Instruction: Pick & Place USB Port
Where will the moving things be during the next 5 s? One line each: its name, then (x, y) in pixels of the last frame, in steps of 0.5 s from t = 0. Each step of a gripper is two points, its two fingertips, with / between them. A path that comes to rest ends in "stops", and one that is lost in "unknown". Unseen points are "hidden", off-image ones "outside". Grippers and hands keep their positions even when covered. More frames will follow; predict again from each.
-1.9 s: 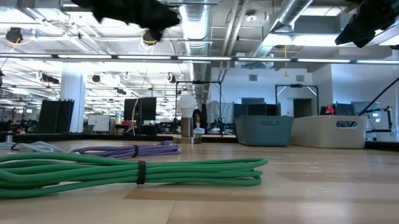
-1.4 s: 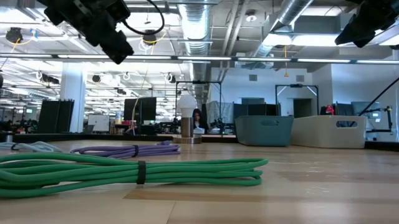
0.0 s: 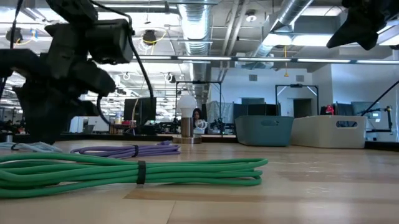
gray bundled cable: (26, 147) (28, 147) (43, 144) (107, 116) (157, 58) (171, 52) (185, 57) stops
robot's left gripper: (44, 140)/(31, 135) (35, 148)/(25, 145) (56, 149)/(56, 149) (129, 98)/(129, 98) (162, 35)/(162, 35) (173, 30)/(173, 30) (187, 36)/(187, 36) (188, 29)/(188, 29) stops
robot's right gripper: (328, 46)/(328, 47) (328, 46)/(328, 47) (328, 47)/(328, 47) (330, 49)/(330, 49) (324, 46)/(324, 46) (279, 43)/(282, 48) (239, 52)/(243, 56) (205, 57)/(210, 61) (179, 52)/(184, 56) (181, 58)/(181, 58) (181, 57)/(181, 57)

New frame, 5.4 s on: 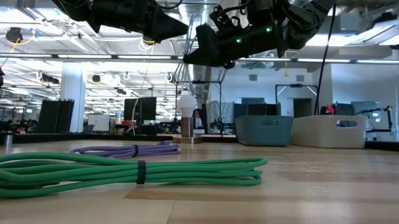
gray bundled cable: (187, 55) (209, 56) (256, 67) (297, 84) (320, 104) (330, 122) (333, 131) hidden hidden hidden hidden
robot's left gripper: (188, 32)/(187, 29) (184, 42)/(184, 40) (170, 30)/(168, 26) (160, 38)/(158, 34) (160, 38)/(158, 34) (160, 38)/(158, 34) (160, 38)/(158, 34) (160, 38)/(158, 34) (160, 37)/(158, 34) (150, 49)/(147, 45) (80, 59)/(73, 45)
robot's right gripper: (183, 62)/(183, 62) (205, 61)/(205, 61) (248, 72)/(248, 72) (298, 84)/(298, 84) (321, 102)/(321, 102) (324, 112)/(324, 112) (322, 113)/(326, 112) (297, 92)/(302, 93) (262, 43)/(263, 48) (259, 41)/(260, 46) (244, 61)/(245, 66)

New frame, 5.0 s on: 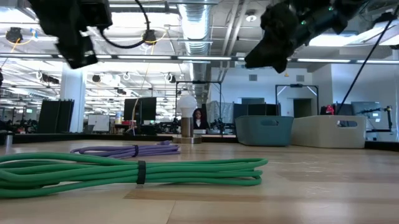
robot's left gripper: (80, 59)/(73, 45) (25, 47)/(11, 29) outside outside outside outside outside outside outside outside outside
robot's right gripper: (244, 61)/(245, 66) (243, 58)/(244, 64) (245, 40)/(245, 47) (245, 40)/(245, 47) (245, 41)/(245, 47) (245, 40)/(245, 47) (245, 41)/(245, 47) (247, 45)/(247, 51) stops

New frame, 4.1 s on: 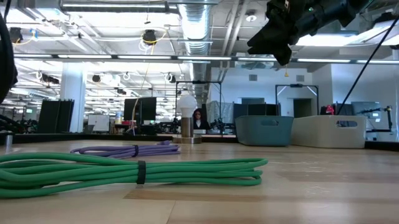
maroon bundled cable: hidden hidden hidden hidden (118, 88) (150, 66) (162, 57) (162, 57) (162, 57) (163, 58) (177, 60)
robot's left gripper: outside outside outside (55, 86)/(54, 85) (151, 52)/(150, 51) (167, 33)/(167, 33) (167, 31)/(167, 31) (167, 31)/(167, 31) (167, 32)/(167, 32) (167, 33)/(166, 30) (151, 29)/(149, 25)
robot's right gripper: (247, 45)/(248, 51) (247, 45)/(248, 52) (247, 45)/(248, 51) (262, 46)/(262, 52) (265, 54)/(265, 58) (229, 61)/(230, 64) (189, 60)/(191, 64) (158, 58)/(163, 66) (155, 59)/(155, 59) (156, 60)/(157, 61) (170, 64)/(171, 64)

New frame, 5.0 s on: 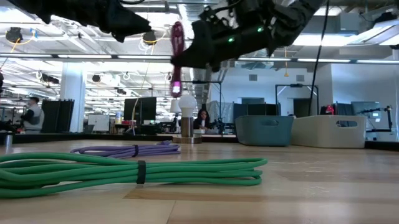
maroon bundled cable: (177, 60) (208, 83) (240, 106) hidden hidden hidden hidden hidden hidden hidden hidden
robot's left gripper: (151, 29)/(149, 25) (147, 33)/(144, 28) (147, 32)/(144, 28) (147, 32)/(144, 28) (147, 32)/(144, 28) (147, 32)/(144, 28) (147, 34)/(145, 30) (123, 35)/(121, 34) (108, 29)/(107, 28) (110, 32)/(109, 32) (109, 43)/(109, 42)
robot's right gripper: (170, 64)/(171, 64) (228, 75)/(229, 76) (248, 109)/(249, 109) (248, 118)/(252, 118) (242, 81)/(250, 86) (239, 27)/(237, 36) (217, 37)/(214, 42) (200, 69)/(198, 72) (190, 99)/(189, 99) (175, 124)/(175, 123) (189, 124)/(188, 126)

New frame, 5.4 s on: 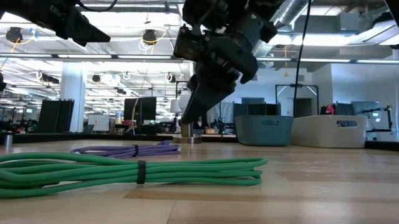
purple bundled cable: (127, 150) (124, 150) (113, 149) stops
robot's right gripper: (186, 121)/(184, 123) (175, 143)/(174, 143) (162, 157)/(162, 156) (160, 147)/(160, 147) (157, 137)/(157, 137) (156, 136)/(156, 136) (156, 137)/(156, 137) (153, 135)/(153, 135) (147, 131)/(152, 132) (152, 137)/(155, 137) (160, 149)/(162, 148)

